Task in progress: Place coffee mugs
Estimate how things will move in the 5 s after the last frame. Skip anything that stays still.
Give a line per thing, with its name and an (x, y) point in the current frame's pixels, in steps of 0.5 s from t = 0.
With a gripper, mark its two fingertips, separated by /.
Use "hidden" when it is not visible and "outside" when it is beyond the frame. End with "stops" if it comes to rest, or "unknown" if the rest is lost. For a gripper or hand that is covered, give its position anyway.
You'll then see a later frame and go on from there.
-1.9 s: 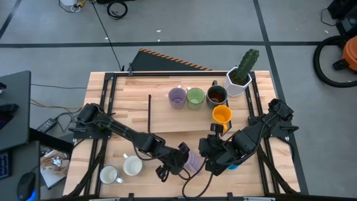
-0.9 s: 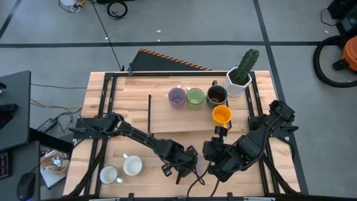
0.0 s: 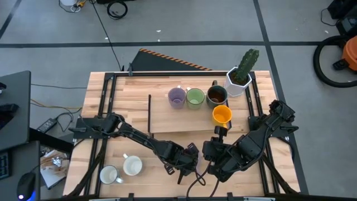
robot's left gripper: (190, 158)/(185, 162) (189, 156)/(184, 161) (181, 149)/(178, 155) (170, 153)/(167, 159) (158, 142)/(156, 149) (149, 134)/(147, 141) (142, 129)/(141, 136) (140, 126)/(139, 133) stops
robot's right gripper: (204, 151)/(205, 145) (204, 151)/(205, 145) (205, 153)/(206, 147) (199, 155)/(199, 149) (194, 159)/(194, 153) (189, 164)/(189, 157) (187, 165)/(187, 157) (188, 165)/(188, 156) (188, 160)/(188, 154) (189, 160)/(189, 158) (186, 159)/(187, 157)

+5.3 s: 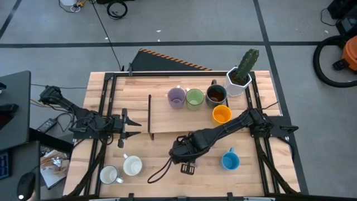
lavender mug: (190, 156) (193, 150) (194, 139) (194, 130) (195, 126) (198, 123) (200, 122) (199, 120) stops
robot's right gripper: (187, 158)/(188, 156) (190, 150)/(190, 148) (191, 141)/(191, 140) (189, 132)/(189, 131) (189, 130)/(190, 128) (196, 127)/(197, 126) (197, 126)/(198, 124) (197, 125)/(198, 123) (195, 125)/(196, 122) (194, 124)/(198, 117) (194, 117)/(198, 108)

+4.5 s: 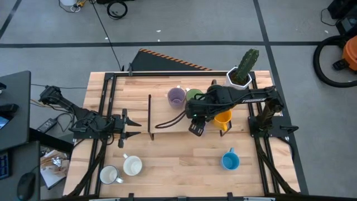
robot's left gripper: (142, 126)/(141, 133) (142, 126)/(141, 133) (142, 126)/(141, 133) (142, 124)/(141, 131) (141, 132)/(140, 138) (136, 142)/(136, 147) (138, 152)/(138, 155) (139, 160)/(139, 163) (140, 162)/(140, 167) (148, 168)/(147, 174) (139, 171)/(140, 177)
robot's right gripper: (194, 124)/(198, 117) (194, 117)/(198, 108) (202, 120)/(206, 110) (201, 145)/(200, 134) (196, 135)/(196, 125) (194, 137)/(193, 128) (190, 138)/(189, 128) (187, 136)/(185, 126) stops

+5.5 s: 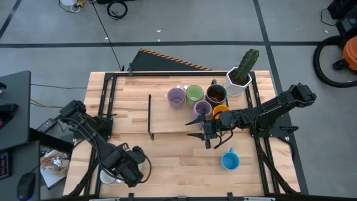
teal mug with white interior: (133, 165) (133, 165) (133, 165) (133, 165) (134, 164) (127, 157) (132, 156) (144, 158) (149, 148) (149, 129) (149, 115)
robot's left gripper: (132, 162)/(135, 171) (135, 170)/(135, 180) (136, 170)/(137, 179) (136, 171)/(136, 176) (135, 173)/(135, 174) (124, 168)/(124, 169) (122, 162)/(121, 163) (137, 172)/(137, 174) (143, 154)/(143, 155) (138, 130)/(137, 131) (142, 120)/(141, 121)

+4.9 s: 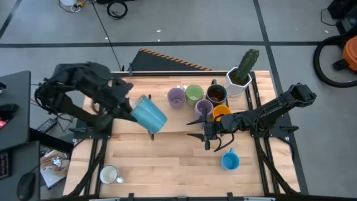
teal mug with white interior: (148, 114) (152, 117) (155, 114) (157, 110) (157, 108) (156, 102) (157, 100) (158, 99) stops
robot's left gripper: (139, 120)/(138, 121) (146, 124)/(146, 125) (149, 122)/(149, 123) (153, 116)/(152, 117) (152, 114)/(151, 115) (151, 107)/(151, 108) (152, 101)/(152, 102) (155, 102)/(154, 104) (155, 102)/(154, 104) (157, 99)/(154, 105) (157, 92)/(155, 101)

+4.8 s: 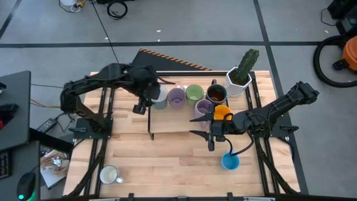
white mug with blue pattern: (110, 175) hidden hidden hidden hidden hidden hidden hidden hidden (138, 169) (154, 158)
robot's left gripper: (157, 96)/(155, 104) (145, 106)/(144, 114) (129, 157)/(128, 163) (120, 174)/(122, 179) (121, 180)/(125, 183) (115, 180)/(121, 182) (114, 174)/(120, 176) (117, 173)/(122, 175) (126, 172)/(126, 173) (137, 170)/(137, 171) (154, 163)/(155, 164)
robot's right gripper: (189, 131)/(189, 121) (190, 131)/(190, 121) (192, 136)/(192, 127) (192, 139)/(192, 129) (191, 133)/(191, 124) (190, 131)/(189, 122) (190, 132)/(189, 123) (190, 132)/(189, 123) (190, 132)/(189, 123) (194, 136)/(193, 127) (198, 136)/(198, 127)

